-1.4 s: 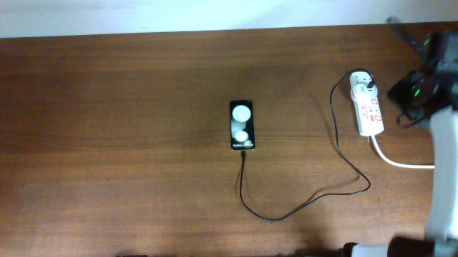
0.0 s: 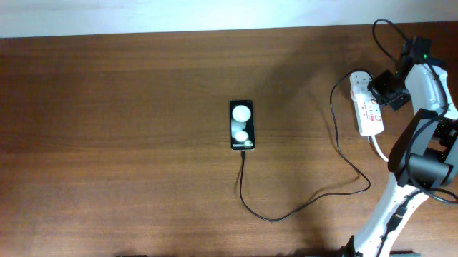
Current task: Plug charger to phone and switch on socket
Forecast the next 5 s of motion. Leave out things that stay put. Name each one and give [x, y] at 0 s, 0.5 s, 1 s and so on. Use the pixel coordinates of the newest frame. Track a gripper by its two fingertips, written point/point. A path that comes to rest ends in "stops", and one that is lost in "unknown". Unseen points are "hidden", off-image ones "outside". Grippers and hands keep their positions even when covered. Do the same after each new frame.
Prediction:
robot's left gripper: outside outside outside outside/[77, 240] [82, 182]/[112, 160] [105, 171]/[136, 157] [102, 172]/[133, 157] [100, 172]/[132, 157] [112, 165]/[150, 161] stops
robot's right gripper: [375, 99]/[375, 99] [365, 105]/[365, 105] [403, 106]/[403, 106] [454, 146]/[454, 146] [449, 173]/[449, 173] [435, 181]/[435, 181] [435, 191]/[435, 191] [429, 190]/[430, 190] [424, 187]/[424, 187] [399, 171]/[454, 190] [393, 170]/[446, 189]

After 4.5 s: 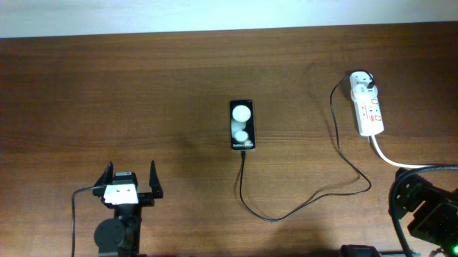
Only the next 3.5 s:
robot's right gripper: [399, 171]/[454, 190] [393, 170]/[446, 189] [374, 154]/[417, 166] [356, 148]/[393, 156] [335, 149]/[369, 153] [333, 153]/[370, 155] [329, 154]/[367, 154] [329, 154]/[367, 154]

